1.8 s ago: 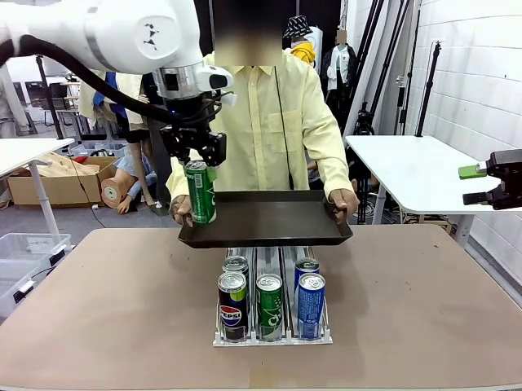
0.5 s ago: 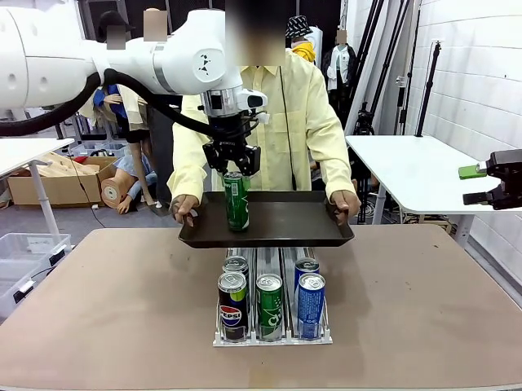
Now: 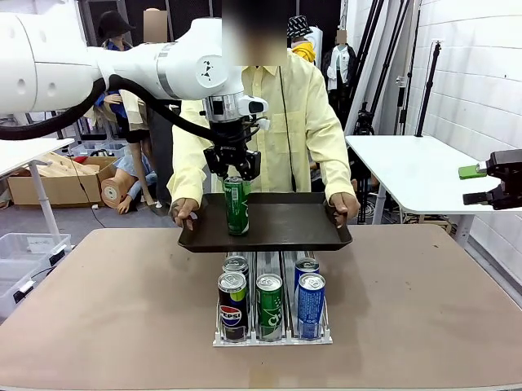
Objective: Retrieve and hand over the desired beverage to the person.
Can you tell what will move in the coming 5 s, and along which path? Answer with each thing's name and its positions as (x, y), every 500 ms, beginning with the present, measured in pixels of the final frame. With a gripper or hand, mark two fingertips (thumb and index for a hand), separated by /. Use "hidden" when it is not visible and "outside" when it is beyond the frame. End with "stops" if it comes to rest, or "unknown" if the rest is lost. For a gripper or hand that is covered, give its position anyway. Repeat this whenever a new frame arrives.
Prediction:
green soda can: (237, 205) (237, 204) (237, 203) (238, 202) (238, 200) (238, 201) (238, 197) (240, 179) (243, 156) (247, 155) (250, 171)
black serving tray: (264, 221) (264, 220) (264, 219) (265, 218) (265, 216) (265, 217) (265, 213) (265, 195) (267, 172) (268, 169) (267, 182)
hand on the left: (185, 214)/(191, 229) (184, 213)/(190, 228) (185, 212)/(191, 227) (185, 211)/(191, 225) (185, 209)/(192, 224) (186, 210)/(192, 224) (187, 207)/(193, 221) (191, 188)/(197, 202) (199, 166)/(203, 178) (209, 165)/(211, 176) (217, 178)/(216, 189)
hand on the right: (341, 209)/(339, 226) (341, 209)/(339, 226) (341, 208)/(339, 225) (341, 207)/(339, 223) (341, 206)/(338, 221) (341, 206)/(338, 222) (340, 202)/(337, 218) (336, 185)/(334, 199) (328, 163)/(329, 175) (320, 162)/(322, 172) (314, 177)/(318, 187)
robot's left gripper: (246, 193)/(228, 190) (247, 192)/(227, 188) (251, 187)/(222, 182) (252, 183)/(222, 178) (252, 184)/(222, 179) (252, 184)/(222, 179) (252, 184)/(222, 179) (255, 173)/(224, 170) (226, 129)/(194, 135) (176, 123)/(151, 140) (136, 141)/(122, 163)

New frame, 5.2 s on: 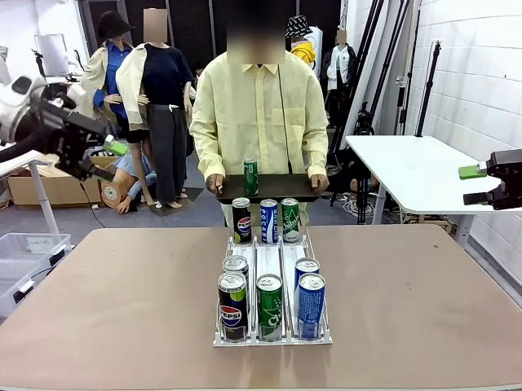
blue Pocari Sweat can: (269, 222) (269, 222) (269, 222) (269, 222) (266, 192) (262, 163) (261, 146) (260, 145) (260, 143) (261, 148) (264, 173)
hand on the left: (219, 185)/(218, 195) (224, 175)/(210, 195) (274, 199)/(254, 214) (273, 201)/(259, 222) (265, 173)/(257, 195) (257, 145)/(254, 168) (252, 130)/(253, 153) (250, 129)/(253, 153) (250, 127)/(253, 151) (252, 132)/(253, 155) (259, 156)/(255, 179)
hand on the right: (314, 184)/(317, 194) (317, 191)/(321, 200) (319, 194)/(321, 202) stops
robot's left gripper: (125, 154)/(114, 178) (123, 182)/(120, 207) (115, 202)/(117, 227) stops

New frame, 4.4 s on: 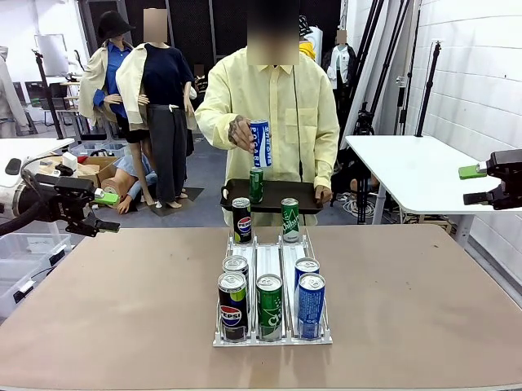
blue Pocari Sweat can: (260, 143) (263, 168) (266, 193) (267, 211) (267, 218) stops
hand on the left: (250, 127)/(253, 151) (258, 151)/(255, 174) (265, 175)/(257, 197) (270, 192)/(258, 213) (269, 197)/(256, 218) (239, 195)/(233, 212) (215, 188)/(215, 199) (213, 187)/(212, 197) (213, 185)/(212, 195) (216, 182)/(216, 194) (217, 182)/(217, 193)
hand on the right: (318, 195)/(321, 204) (318, 196)/(321, 205) (319, 196)/(321, 205) (319, 197)/(322, 206) (320, 198)/(322, 207) (319, 198)/(321, 207) (312, 194)/(316, 202) (312, 192)/(315, 201) (311, 191)/(315, 200) (314, 186)/(317, 198) (316, 185)/(317, 196)
robot's right gripper: (464, 200)/(460, 175) (464, 200)/(460, 175) (464, 200)/(460, 175) (464, 200)/(460, 175) (464, 200)/(460, 175) (464, 200)/(460, 175) (462, 200)/(458, 175) (428, 206)/(419, 186) (380, 227)/(361, 216) (358, 223)/(333, 218) (343, 233)/(313, 233)

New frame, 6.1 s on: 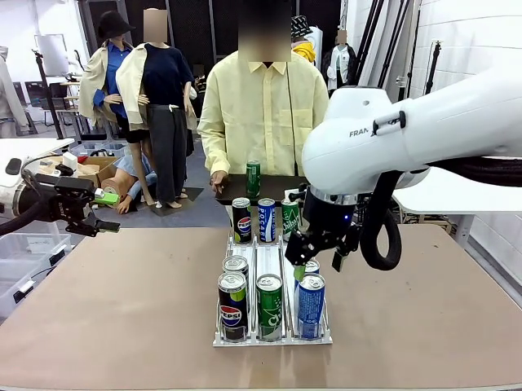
blue Pocari Sweat can: (310, 306) (310, 306) (310, 306) (310, 306) (310, 306) (310, 306) (311, 306) (311, 306) (317, 285) (342, 256) (377, 232)
blue Pocari Sweat can: (306, 288) (306, 288) (306, 288) (306, 288) (306, 288) (306, 288) (306, 288) (306, 288) (306, 290) (307, 294) (308, 299)
robot's right gripper: (334, 269)/(298, 278) (330, 281)/(293, 290) (330, 279)/(293, 289) (328, 283)/(292, 292) (327, 287)/(291, 297) (322, 293)/(295, 300) (320, 294)/(297, 300) (320, 294)/(298, 300) (323, 279)/(301, 285) (346, 226)/(324, 234) (379, 190)/(357, 197)

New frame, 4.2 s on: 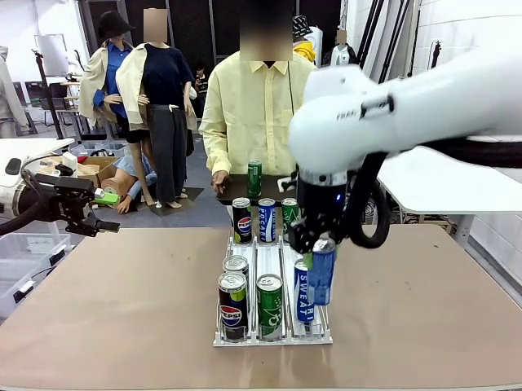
green soda can: (254, 179) (254, 179) (254, 179) (254, 179) (254, 179) (254, 179) (254, 176) (249, 162) (250, 162) (251, 178) (248, 192)
black serving tray: (269, 190) (269, 190) (270, 190) (270, 190) (270, 189) (270, 189) (269, 187) (266, 174) (270, 177) (272, 193) (272, 208)
blue Pocari Sweat can: (321, 271) (356, 247) (391, 222) (426, 197) (427, 198) stops
blue Pocari Sweat can: (306, 291) (307, 296) (309, 301) (310, 306) stops
hand on the left: (219, 182)/(221, 193) (219, 182)/(221, 193) (219, 182)/(222, 193) (219, 182)/(222, 193) (219, 181)/(222, 193) (219, 181)/(221, 192) (218, 178)/(220, 190) (212, 166)/(213, 178) (210, 168)/(210, 180) (205, 186)/(205, 200) (199, 201)/(200, 215)
hand on the right: outside outside outside (320, 184)/(321, 196) (320, 184)/(321, 196) (320, 184)/(321, 196) (319, 181)/(320, 193) (318, 168)/(318, 178) (329, 169)/(328, 182) (340, 183)/(340, 200) (343, 195)/(343, 213)
robot's right gripper: (330, 258)/(308, 265) (354, 209)/(332, 217) (399, 183)/(378, 189) (437, 184)/(418, 190) (442, 187)/(425, 194) stops

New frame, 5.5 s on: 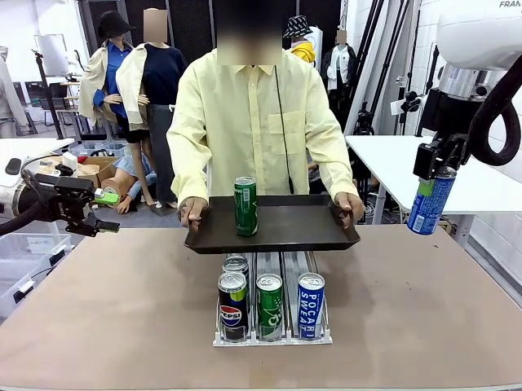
blue Pocari Sweat can: (431, 200) (429, 200) (394, 188) (358, 180) (329, 182) (312, 188) (308, 195) (306, 202) (303, 207) stops
robot's right gripper: (442, 187)/(424, 194) (440, 187)/(423, 194) (407, 175)/(391, 182) (365, 165)/(350, 172) (332, 169)/(319, 176) (317, 175)/(306, 183) (312, 182)/(302, 189) (310, 190)/(300, 196) (306, 196)/(297, 203) (306, 194)/(297, 201) (309, 183)/(294, 194)

